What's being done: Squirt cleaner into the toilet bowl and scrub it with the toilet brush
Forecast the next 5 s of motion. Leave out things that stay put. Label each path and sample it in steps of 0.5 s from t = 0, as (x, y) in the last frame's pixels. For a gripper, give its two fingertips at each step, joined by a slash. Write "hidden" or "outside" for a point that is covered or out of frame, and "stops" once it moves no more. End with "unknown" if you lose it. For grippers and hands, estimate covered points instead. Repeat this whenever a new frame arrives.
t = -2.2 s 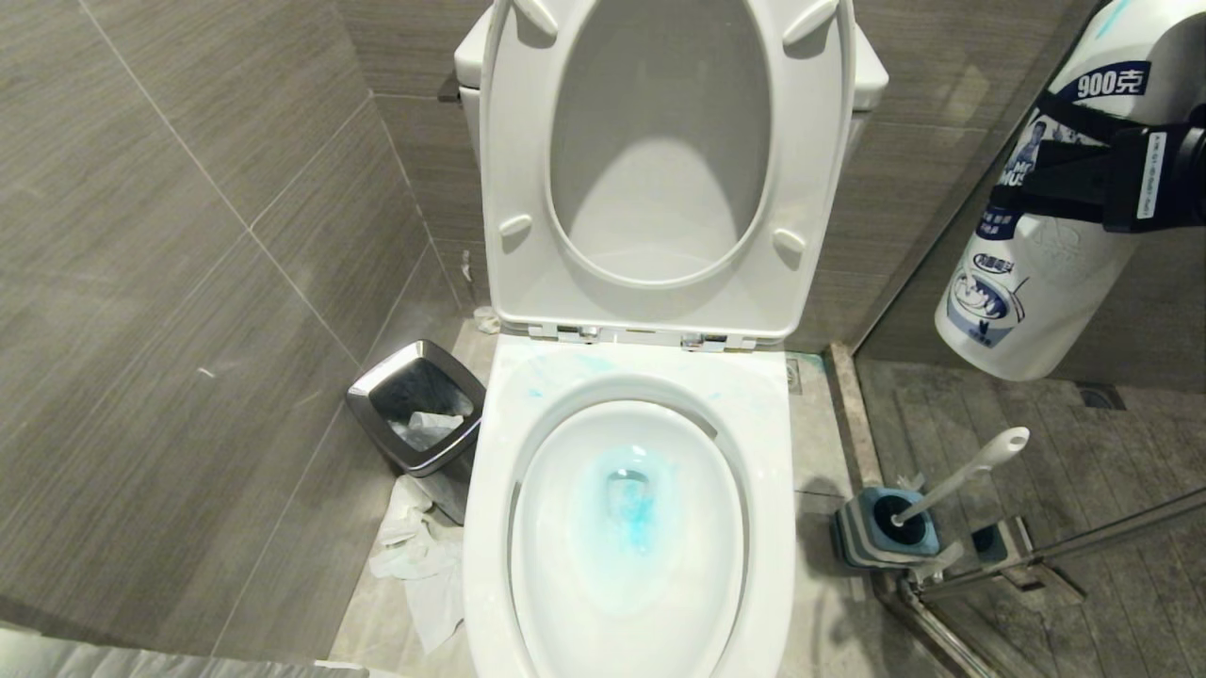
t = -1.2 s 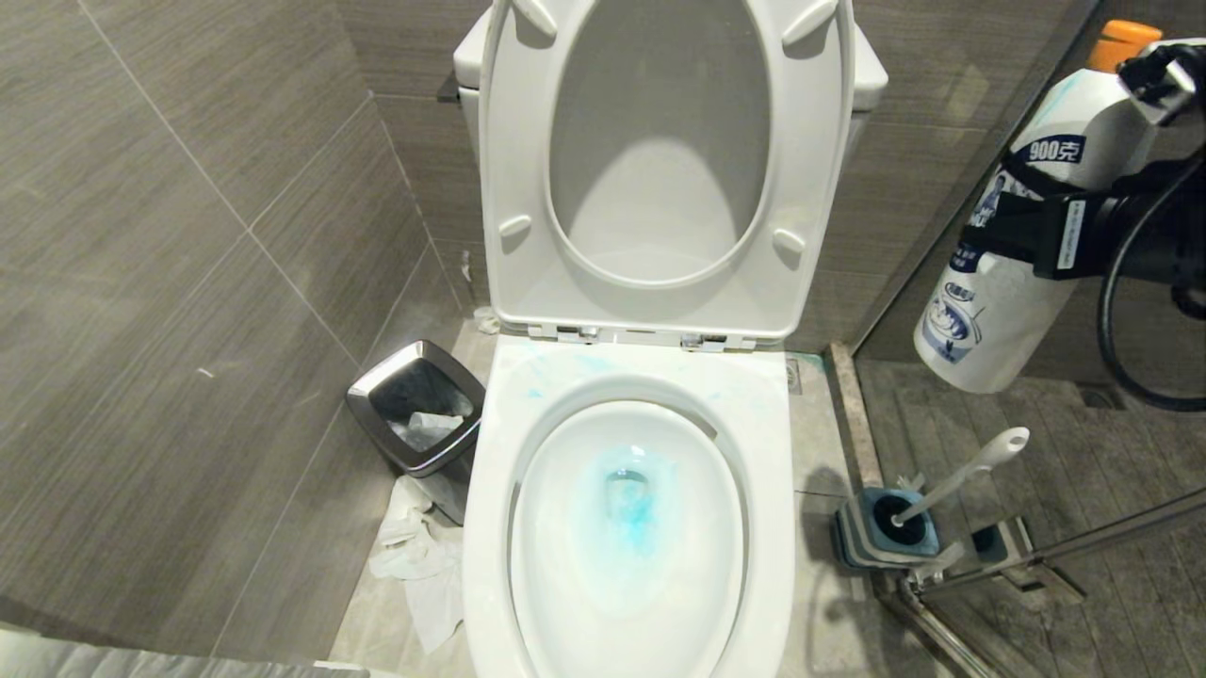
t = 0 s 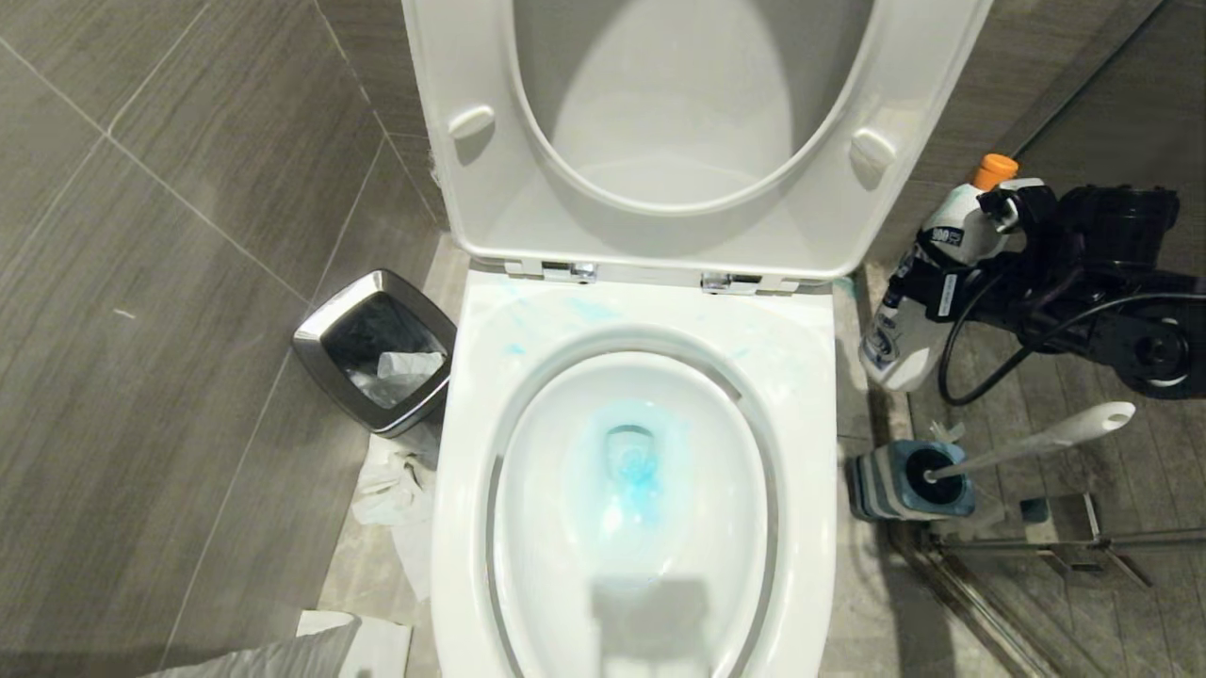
white cleaner bottle with orange cap: (937, 279) (911, 283) (902, 292) (889, 309) (885, 312) (883, 311) (881, 309) (878, 309) (876, 309) hidden hidden
toilet brush with white handle: (1012, 448) (1052, 441) (1074, 433) (1074, 433) (1074, 433) (1074, 433) (1074, 433) (1074, 433) (1075, 433) (1085, 430) (1093, 428)
right gripper: (893, 286)/(922, 235) (867, 294)/(893, 252) (858, 300)/(882, 262) (849, 318)/(872, 279) (847, 320)/(870, 280) (845, 323)/(868, 284) (843, 326)/(866, 287) (842, 327)/(864, 287) (841, 328)/(864, 288) (848, 326)/(871, 287) (855, 321)/(877, 282)

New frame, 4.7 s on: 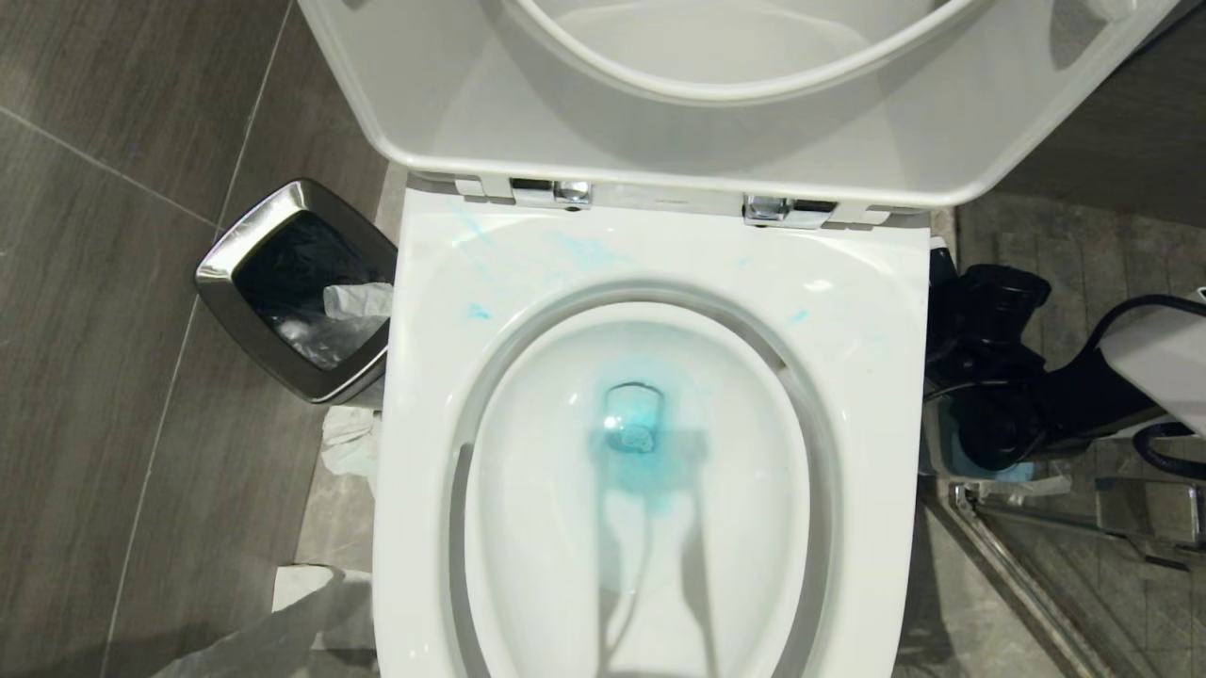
right gripper: (852, 326)/(874, 286) (857, 317)/(880, 277) (845, 316)/(867, 278) (835, 318)/(856, 281) (830, 323)/(850, 285) (828, 332)/(848, 287) (827, 345)/(848, 282) (826, 357)/(849, 279) (830, 363)/(852, 284) (848, 363)/(870, 284) (888, 358)/(914, 280)

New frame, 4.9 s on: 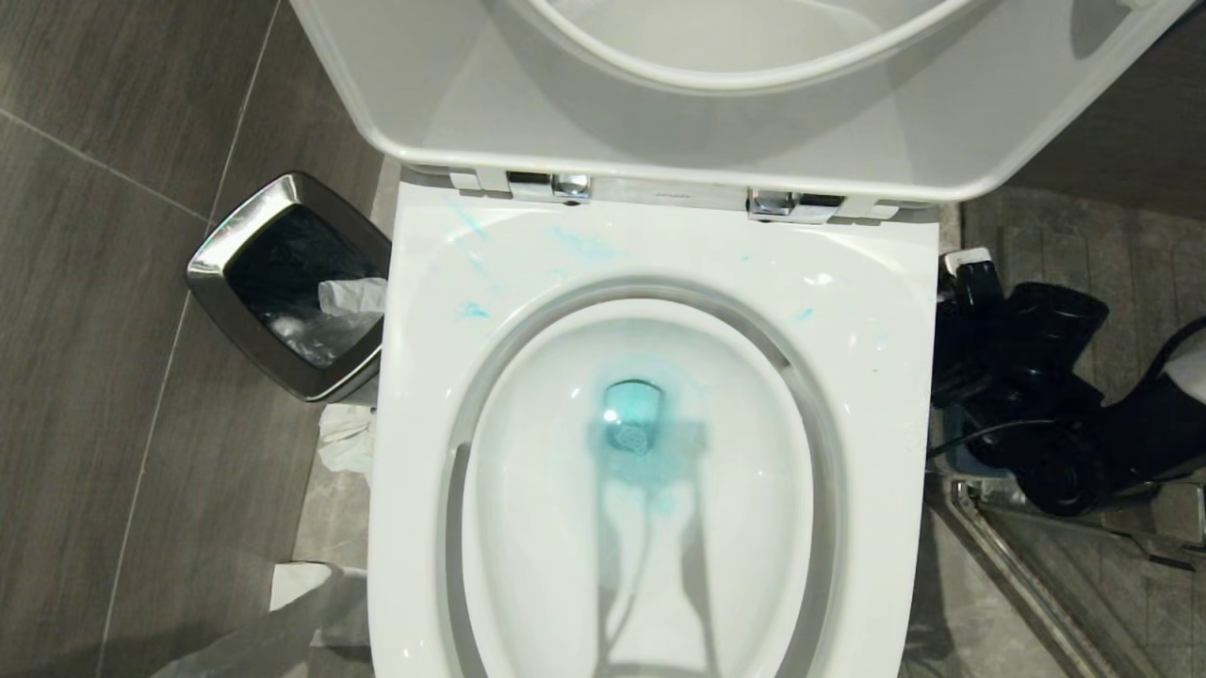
right gripper: (878, 358)/(901, 279) (918, 363)/(951, 286) (982, 414)/(1004, 337) (1071, 470)/(1094, 394) (1148, 518)/(1172, 443) outside outside outside (1184, 671)/(1163, 600) (1133, 614)/(1114, 558) (1097, 560)/(1083, 523)

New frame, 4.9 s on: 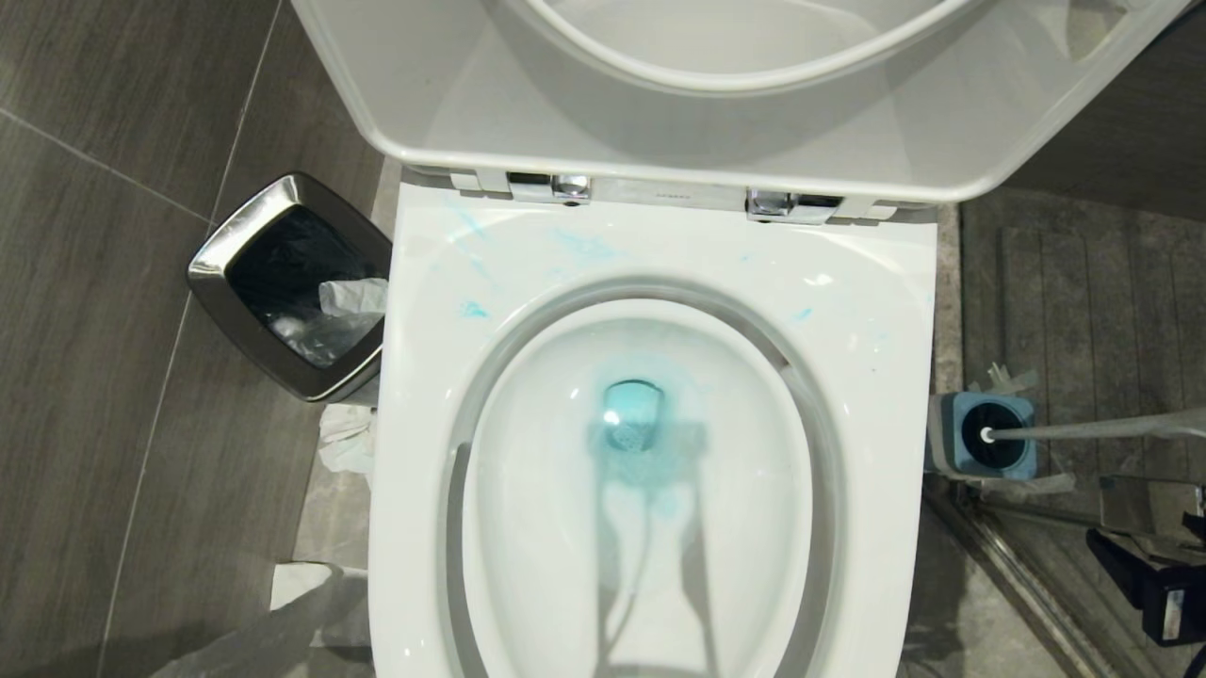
right gripper: (1099, 565)/(1089, 531) (1092, 547)/(1068, 501) (1057, 498)/(1036, 451) (1047, 454)/(1028, 407) (1053, 434)/(1036, 383) (1087, 437)/(1071, 391) (1102, 432)/(1092, 388) (1113, 461)/(1101, 419) (1124, 495)/(1108, 455) (1131, 517)/(1112, 479) (1125, 491)/(1105, 453)

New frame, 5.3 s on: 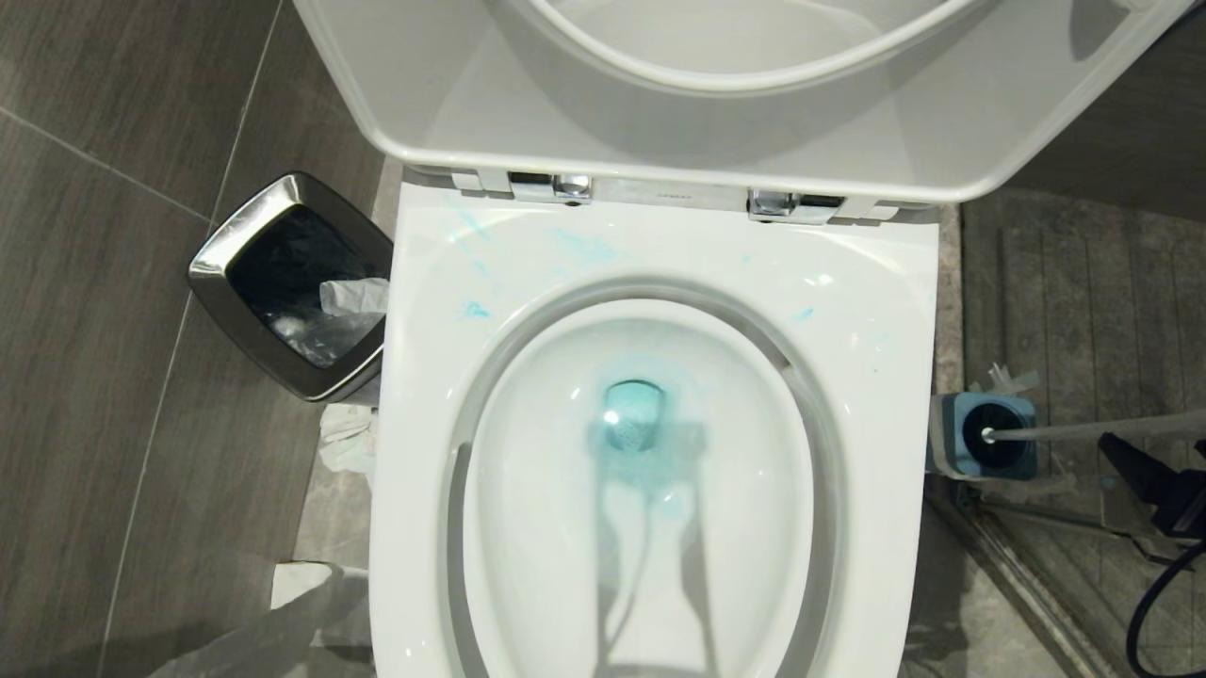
toilet brush with white handle: (1097, 428) (1097, 422) (1097, 417) (1096, 410) (1092, 395) (1086, 383) (1067, 353) (1029, 330) (993, 337) hidden hidden
right gripper: (1121, 475)/(1100, 435) (1117, 457)/(1096, 416) (1113, 440)/(1092, 397) (1109, 426)/(1088, 384) (1106, 430)/(1084, 389) (1108, 422)/(1088, 381) (1128, 383)/(1111, 341) (1145, 355)/(1131, 310) (1148, 355)/(1134, 309) (1133, 366)/(1119, 325) (1086, 363)/(1071, 325)

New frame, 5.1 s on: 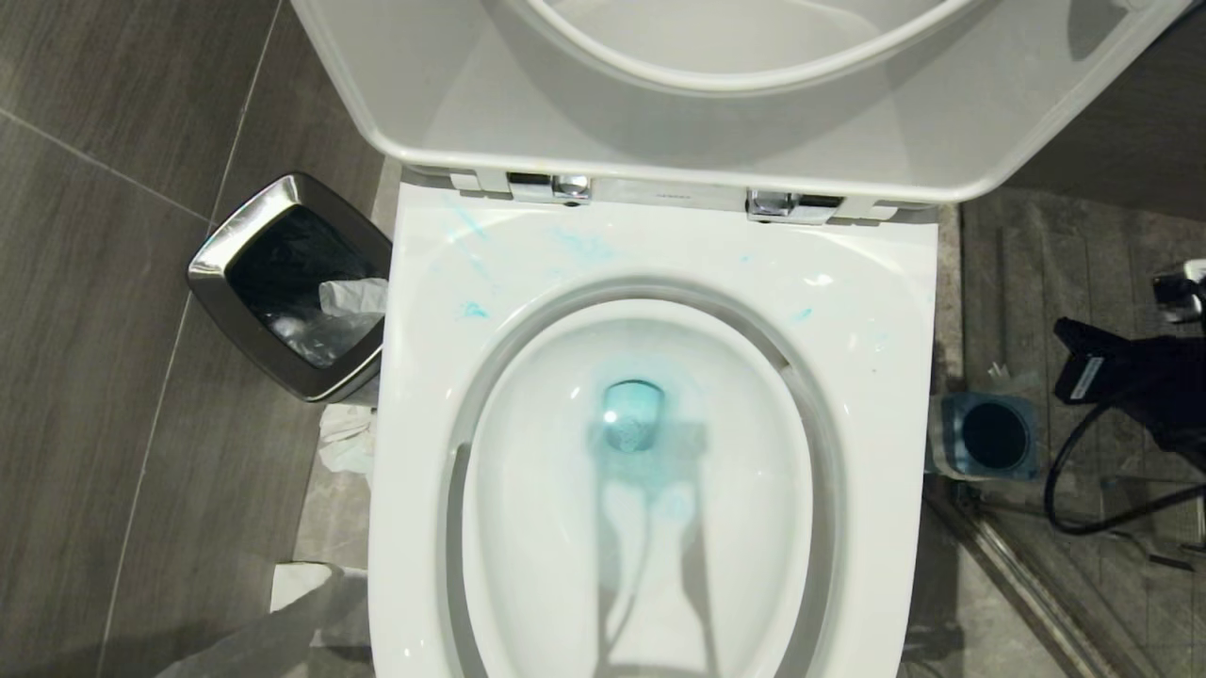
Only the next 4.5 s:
right gripper: (1070, 360)/(1055, 322) (959, 326)/(985, 290) (915, 296)/(948, 257) (892, 295)/(922, 256) (891, 283)/(920, 244) (900, 261)/(932, 221) (917, 247)/(950, 208) (958, 232)/(990, 193) (998, 215)/(1030, 175) (1016, 198)/(1048, 158)

